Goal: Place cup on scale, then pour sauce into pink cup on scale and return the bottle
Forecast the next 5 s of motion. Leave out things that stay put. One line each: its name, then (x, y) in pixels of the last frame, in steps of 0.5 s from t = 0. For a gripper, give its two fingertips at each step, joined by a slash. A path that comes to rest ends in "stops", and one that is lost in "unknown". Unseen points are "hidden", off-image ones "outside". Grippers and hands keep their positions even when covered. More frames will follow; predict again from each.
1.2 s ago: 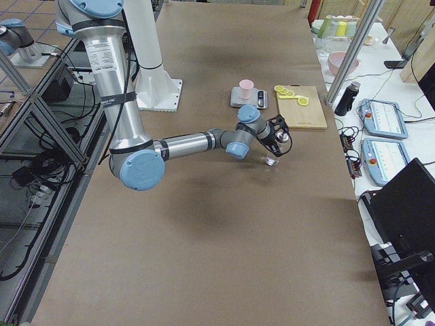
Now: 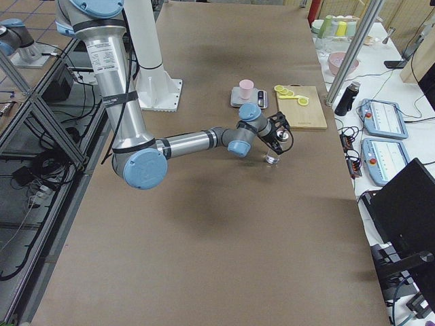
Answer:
robot's right gripper: (275, 141)/(281, 152) (274, 140)/(282, 154) (269, 142)/(276, 156) (258, 145)/(266, 160) (248, 146)/(254, 162) (256, 149)/(260, 166) (277, 159)/(282, 178) (288, 172)/(293, 193) (293, 184)/(297, 209) (280, 185)/(282, 211) (270, 182)/(272, 208)

